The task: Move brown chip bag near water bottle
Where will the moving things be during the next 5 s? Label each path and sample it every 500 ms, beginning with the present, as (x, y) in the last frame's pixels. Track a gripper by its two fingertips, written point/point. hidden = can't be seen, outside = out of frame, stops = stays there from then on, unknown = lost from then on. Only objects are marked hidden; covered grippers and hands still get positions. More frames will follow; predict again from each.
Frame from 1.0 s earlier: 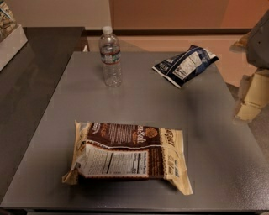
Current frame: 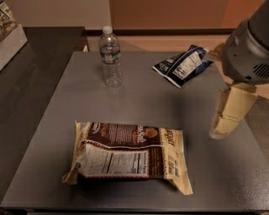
brown chip bag: (128, 153) (128, 153) (128, 153) (128, 155) (128, 157) (127, 157) (126, 155) (125, 149) (124, 138) (126, 120) (129, 106)
robot gripper: (216, 136)/(206, 57) (191, 154)/(181, 71) (170, 173)/(160, 88) (165, 175)/(156, 100) (160, 177)/(152, 112) (155, 172)/(150, 122) (152, 154)/(149, 129) (149, 138)/(149, 130) (147, 127)/(147, 119) (147, 109)/(147, 102) (148, 94)/(148, 88)

